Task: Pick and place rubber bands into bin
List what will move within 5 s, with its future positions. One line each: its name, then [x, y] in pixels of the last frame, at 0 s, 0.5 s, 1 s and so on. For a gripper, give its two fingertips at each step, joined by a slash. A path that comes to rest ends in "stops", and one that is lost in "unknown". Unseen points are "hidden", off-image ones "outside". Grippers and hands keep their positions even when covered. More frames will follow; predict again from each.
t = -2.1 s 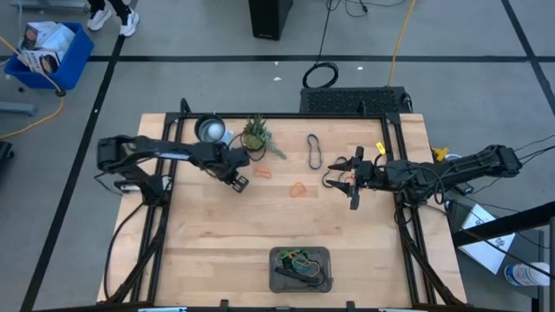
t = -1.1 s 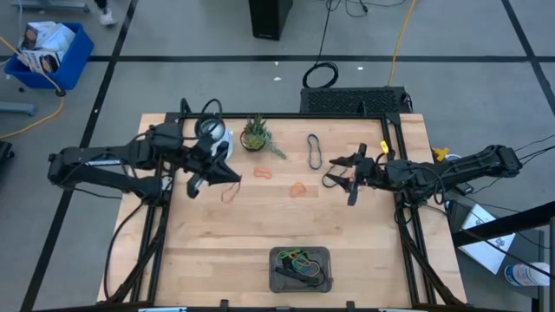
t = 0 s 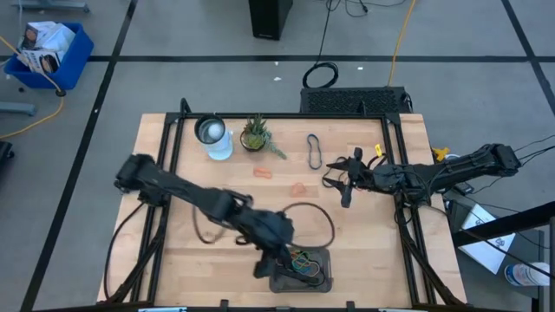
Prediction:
robot's left gripper: [291, 258]/[291, 258] [292, 265]/[292, 265] [293, 262]/[293, 262] [293, 261]/[293, 262] [288, 266]/[287, 276] [279, 222]/[272, 237] [239, 165]/[233, 181] [229, 165]/[226, 178] stops
robot's right gripper: [323, 178]/[326, 166] [323, 177]/[326, 166] [323, 178]/[326, 166] [323, 178]/[327, 166] [323, 178]/[326, 166] [323, 178]/[327, 166] [326, 164]/[331, 152] [351, 171]/[359, 164] [350, 182]/[358, 177] [351, 187]/[359, 182] [348, 186]/[355, 180]

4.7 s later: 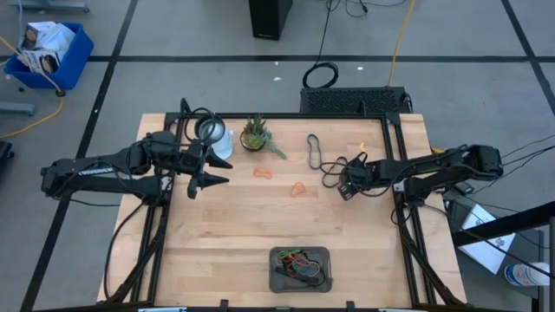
red rubber band: hidden hidden hidden hidden [308, 234] [302, 253] [300, 262] [302, 264] stops
robot's right gripper: [349, 187]/[357, 181] [349, 185]/[355, 181] [345, 187]/[345, 187] [322, 173]/[322, 173] [313, 236]/[313, 236] [312, 259]/[312, 259] [311, 264]/[311, 261] [315, 263]/[312, 253] [319, 249]/[316, 239] [306, 201]/[306, 192] [315, 174]/[317, 169]

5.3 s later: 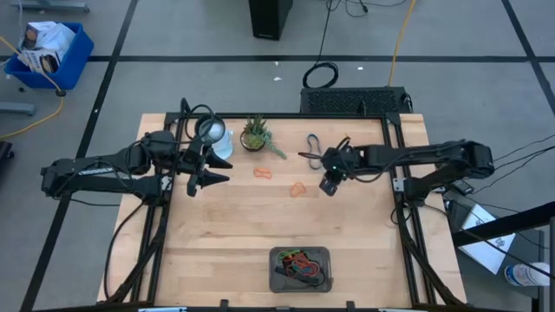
black rubber band: hidden [335, 172] [335, 172] [335, 172] hidden hidden [319, 179] [322, 192] [322, 206] [306, 249] hidden
robot's right gripper: [324, 175]/[327, 171] [330, 184]/[336, 177] [322, 183]/[327, 174] [323, 181]/[328, 173] [325, 186]/[330, 179] [327, 185]/[328, 184] [318, 182]/[318, 182] [329, 169]/[329, 169] [321, 210]/[321, 210] [307, 261]/[307, 261] [307, 265]/[307, 265]

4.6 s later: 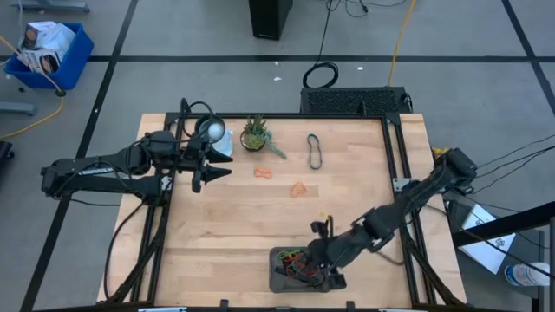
black rubber band: [303, 258] hidden hidden [312, 264] stops
robot's left gripper: [233, 160]/[232, 171] [233, 160]/[232, 171] [233, 160]/[232, 171] [233, 160]/[232, 171] [233, 160]/[232, 171] [233, 160]/[232, 170] [251, 160]/[252, 171] [259, 157]/[262, 169] [257, 163]/[263, 172] [259, 168]/[265, 176] [260, 168]/[265, 175]
robot's right gripper: [306, 265]/[306, 265] [307, 264]/[307, 264] [308, 269]/[307, 265] [306, 263]/[304, 252] [311, 223]/[310, 211] [322, 199]/[321, 188] [332, 177]/[332, 167] stops

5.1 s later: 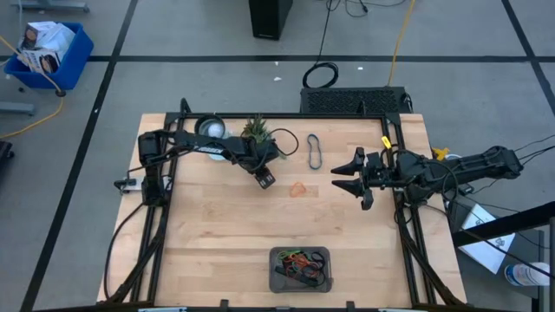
thick orange rubber band: hidden hidden [271, 157] [271, 188] [287, 236] [299, 264] [300, 264] [298, 263] [289, 265] stops
robot's left gripper: [260, 169]/[264, 174] [264, 172]/[264, 172] [272, 160]/[272, 160] [269, 177]/[269, 177] [287, 243]/[287, 243] [292, 263]/[293, 263] [293, 260]/[293, 263] [292, 256]/[294, 267] [295, 220]/[294, 234] [252, 170]/[249, 185] [228, 166]/[227, 178]
robot's right gripper: [332, 181]/[331, 171] [332, 182]/[331, 172] [332, 179]/[331, 169] [331, 180]/[331, 170] [331, 186]/[332, 176] [332, 186]/[332, 176] [332, 187]/[332, 177] [332, 187]/[332, 177] [331, 186]/[332, 176] [328, 170]/[330, 160] [309, 161]/[314, 152]

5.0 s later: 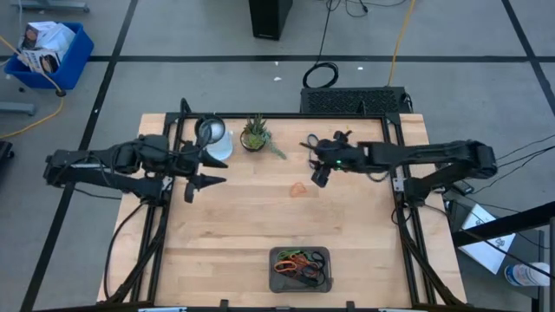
thin orange rubber band: [298, 189] [298, 189] [298, 189] [298, 189] [300, 187] [307, 183] [308, 198] [305, 226] [302, 254] [302, 260] [308, 260]
robot's right gripper: [309, 161]/[314, 152] [300, 169]/[303, 161] [298, 186]/[299, 178] [300, 186]/[301, 180] [301, 181]/[301, 181] [300, 164]/[300, 164] [309, 203]/[309, 203] [306, 245]/[306, 245] [308, 255]/[308, 255] [312, 256]/[312, 254] [310, 251]/[307, 240]

